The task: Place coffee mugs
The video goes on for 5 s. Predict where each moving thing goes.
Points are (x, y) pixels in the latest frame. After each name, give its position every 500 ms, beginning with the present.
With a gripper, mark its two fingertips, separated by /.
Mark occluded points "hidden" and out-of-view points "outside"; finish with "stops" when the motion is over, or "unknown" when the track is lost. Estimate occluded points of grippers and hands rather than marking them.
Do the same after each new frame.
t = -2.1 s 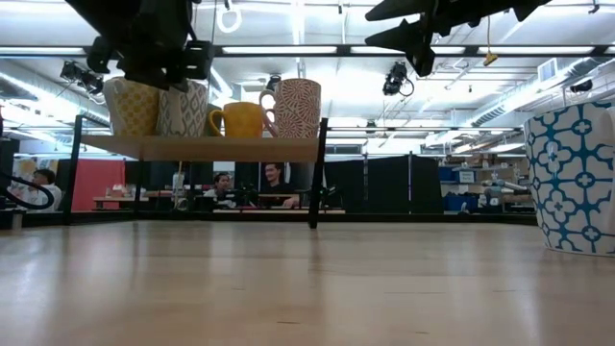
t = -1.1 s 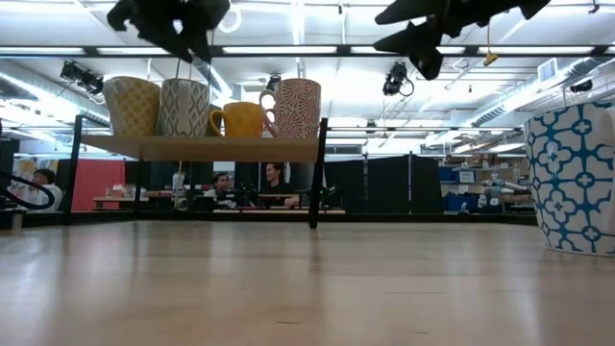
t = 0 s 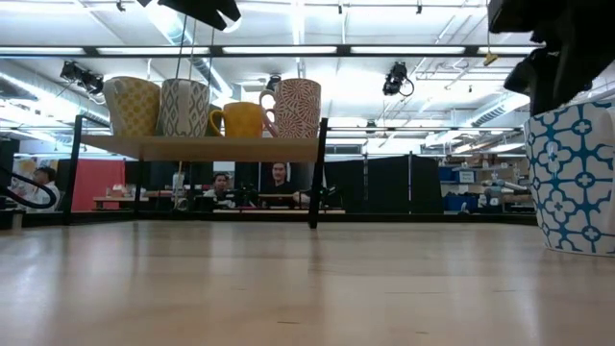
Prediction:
white mug with blue floral pattern: (583, 177) (583, 177) (583, 177) (583, 177) (586, 172) (489, 109) (395, 81) (375, 90) stops
robot's left gripper: (226, 27)/(238, 19) (226, 28)/(238, 19) (226, 28)/(238, 19) (226, 28)/(238, 19) (226, 27)/(238, 19) (226, 27)/(238, 19) (252, 1)/outside (332, 15)/(344, 14) (353, 44)/(368, 42) (357, 50)/(368, 47) (360, 49)/(366, 48)
robot's right gripper: (554, 98)/(534, 117) (561, 106)/(541, 122) (555, 127)/(536, 139) (566, 146)/(549, 157) (559, 150)/(555, 153) (480, 107)/(479, 110) (401, 93)/(402, 97) (393, 96)/(395, 100) stops

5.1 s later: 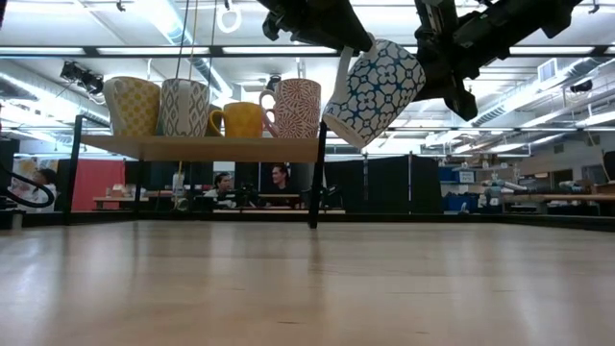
white mug with blue floral pattern: (373, 91) (370, 93) (354, 86) (333, 80) (314, 75) (330, 78) (345, 82) (371, 78) (383, 78) (387, 81) (390, 84)
robot's left gripper: (360, 49)/(366, 48) (358, 50)/(364, 48) (349, 41)/(356, 39) (335, 34)/(342, 34) (322, 28)/(329, 28) (322, 28)/(329, 28) (353, 29)/(359, 27) (382, 15)/(386, 10) (386, 10)/(390, 4) (385, 12)/(389, 6) (379, 28)/(384, 24)
robot's right gripper: (393, 96)/(395, 99) (391, 91)/(397, 103) (390, 82)/(396, 99) (397, 51)/(401, 70) (398, 49)/(402, 68) (399, 50)/(402, 69) (400, 49)/(402, 67) (413, 55)/(405, 75) (406, 70)/(395, 86) (391, 102)/(387, 110) (394, 111)/(395, 116)

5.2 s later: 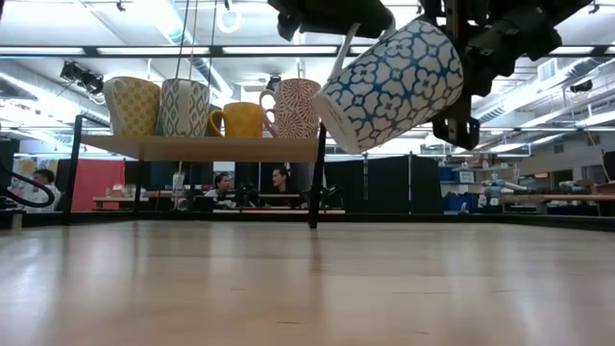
white mug with blue floral pattern: (391, 85) (397, 89) (396, 92) (397, 92) (397, 92) (396, 92) (392, 95) (355, 77) (297, 45) (262, 59) (239, 76)
robot's left gripper: (379, 35)/(386, 29) (380, 37)/(391, 27) (384, 35)/(390, 27) (385, 35)/(389, 30) (384, 35)/(389, 30) (384, 36)/(389, 30) (377, 37)/(382, 31) (358, 21)/(363, 16) outside (256, 10)/(263, 10) (233, 34)/(240, 35)
robot's right gripper: (401, 115)/(402, 120) (411, 119)/(412, 124) (410, 120)/(411, 125) (409, 119)/(411, 127) (408, 116)/(411, 127) (404, 106)/(409, 128) (411, 81)/(413, 103) (429, 50)/(429, 72) (427, 42)/(426, 64) stops

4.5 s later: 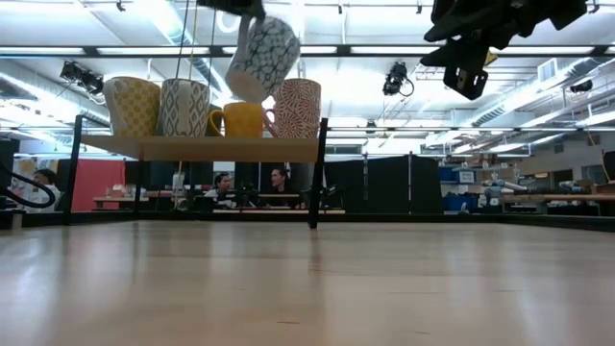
white mug with blue floral pattern: (262, 59) (239, 76) (231, 86) (232, 90) (235, 97) (238, 104) (239, 105) stops
robot's left gripper: (256, 10)/(263, 10) (233, 34)/(240, 35) (226, 48)/(232, 49) (224, 54)/(231, 55) (225, 59)/(232, 59) (233, 72)/(240, 73) (233, 75)/(240, 76) (232, 86)/(239, 87) (231, 89)/(239, 90) (229, 93)/(239, 95) (226, 90)/(244, 92)

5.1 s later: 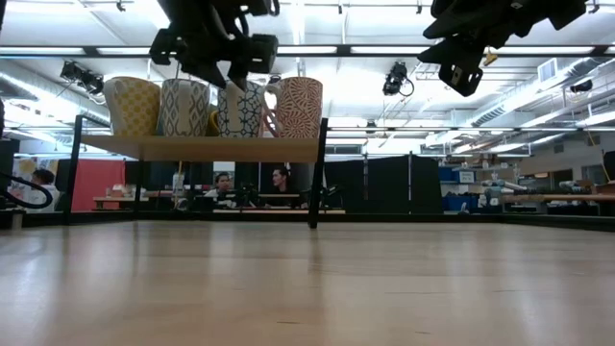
robot's left gripper: (226, 86)/(243, 88) (218, 73)/(232, 72) outside outside (153, 20)/(145, 11) (147, 22)/(142, 15) (164, 69)/(161, 63) (167, 92)/(164, 87) stops
robot's right gripper: (426, 37)/(421, 58) (426, 37)/(422, 58) (426, 36)/(421, 58) (426, 36)/(421, 58) (426, 36)/(421, 58) (426, 35)/(421, 57) (423, 30)/(418, 52) outside/(423, 9) (453, 31)/(445, 46) (476, 44)/(468, 60) (491, 43)/(482, 59)

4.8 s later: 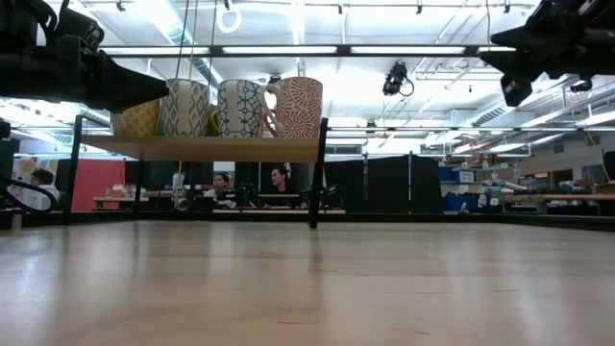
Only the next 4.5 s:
robot's left gripper: (167, 96)/(165, 91) (167, 96)/(165, 91) (167, 96)/(165, 91) (167, 96)/(165, 91) (167, 96)/(165, 91) (167, 96)/(163, 90) (161, 92)/(150, 85) (162, 79)/(152, 70) stops
robot's right gripper: (488, 40)/(478, 55) (489, 50)/(481, 65) (493, 48)/(481, 63) (482, 77)/(474, 90) (475, 89)/(469, 100) stops

